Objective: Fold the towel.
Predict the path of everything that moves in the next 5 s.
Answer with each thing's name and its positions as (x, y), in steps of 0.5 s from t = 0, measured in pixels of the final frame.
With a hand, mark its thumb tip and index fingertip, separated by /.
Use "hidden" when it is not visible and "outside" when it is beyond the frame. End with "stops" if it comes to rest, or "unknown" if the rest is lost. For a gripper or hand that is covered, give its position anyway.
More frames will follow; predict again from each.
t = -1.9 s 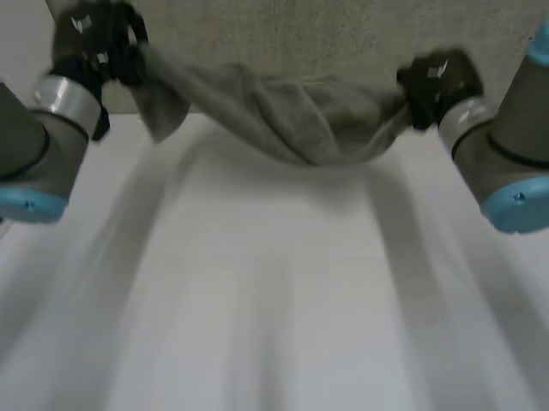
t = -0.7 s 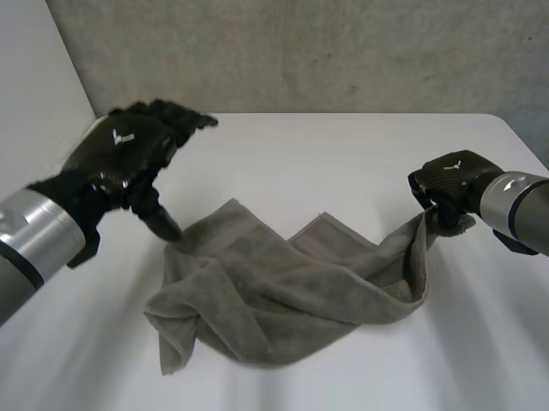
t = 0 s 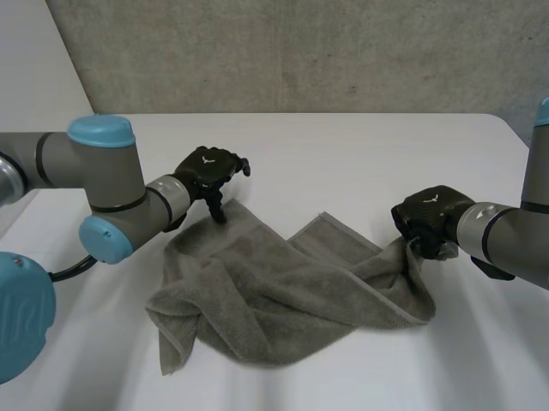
gray towel: (281, 290) (281, 290) (279, 285) (269, 234) (270, 179) (293, 201) stops
left robot hand: (222, 221)/(248, 174) (216, 232)/(238, 196) (207, 228)/(224, 202) (191, 165)/(203, 141) (177, 134)/(187, 108) (172, 239)/(185, 214) (174, 242)/(192, 216) (175, 245)/(199, 219) (177, 247)/(206, 221) (177, 268)/(225, 224) (173, 253)/(213, 221)
right robot hand: (429, 255)/(406, 237) (424, 262)/(401, 243) (421, 266)/(398, 246) (426, 203)/(408, 178) (428, 150)/(415, 121) (414, 259)/(395, 236) (414, 262)/(394, 238) (414, 265)/(393, 240) stops

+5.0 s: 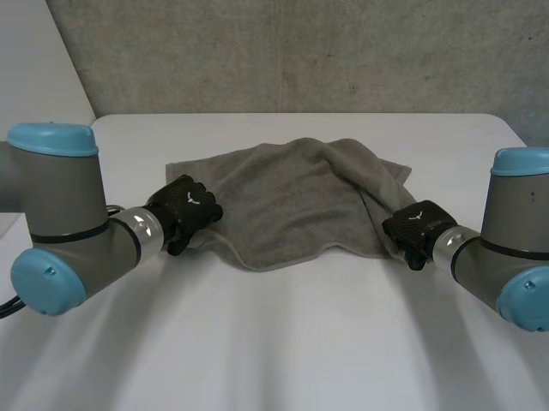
gray towel: (290, 203) (317, 184) (327, 180) (305, 162) (290, 141) (296, 194) (302, 237) (302, 236) (300, 226) stops
left robot hand: (173, 253)/(213, 221) (133, 185)/(161, 150) (128, 140)/(150, 105) (156, 128)/(174, 97) (141, 136)/(158, 105) (110, 182)/(136, 144) (115, 221)/(143, 185) (146, 216)/(165, 188) (153, 206)/(169, 172) (151, 224)/(173, 175) (149, 241)/(177, 178)
right robot hand: (416, 267)/(395, 242) (499, 180)/(483, 147) (519, 129)/(502, 96) (469, 140)/(447, 112) (478, 170)/(453, 139) (519, 215)/(486, 182) (525, 247)/(491, 217) (481, 233)/(457, 206) (458, 223)/(440, 190) (463, 244)/(443, 199) (469, 265)/(446, 208)

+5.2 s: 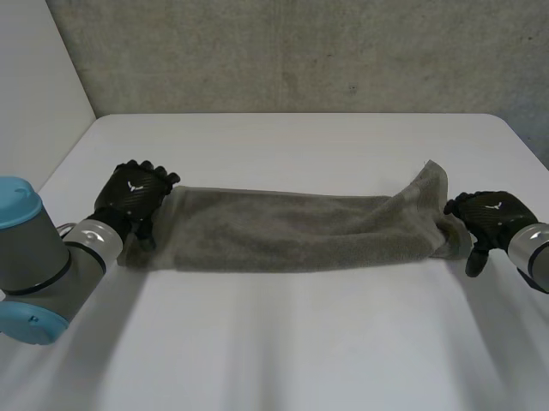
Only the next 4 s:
gray towel: (302, 229) (307, 233) (311, 235) (339, 241) (318, 244) (316, 244) (317, 245) (301, 238) (290, 246)
left robot hand: (148, 247)/(178, 179) (143, 252)/(174, 186) (146, 257)/(175, 188) (146, 232)/(174, 160) (166, 216)/(192, 139) (202, 229)/(232, 152) (256, 249)/(289, 172) (199, 205)/(212, 111) (177, 195)/(185, 100)
right robot hand: (471, 273)/(447, 211) (503, 250)/(486, 219) (490, 267)/(472, 229) (466, 191)/(446, 156) (275, 237)/(256, 215) (318, 260)/(297, 232) (412, 285)/(393, 254) (307, 250)/(286, 217) (258, 271)/(222, 203)

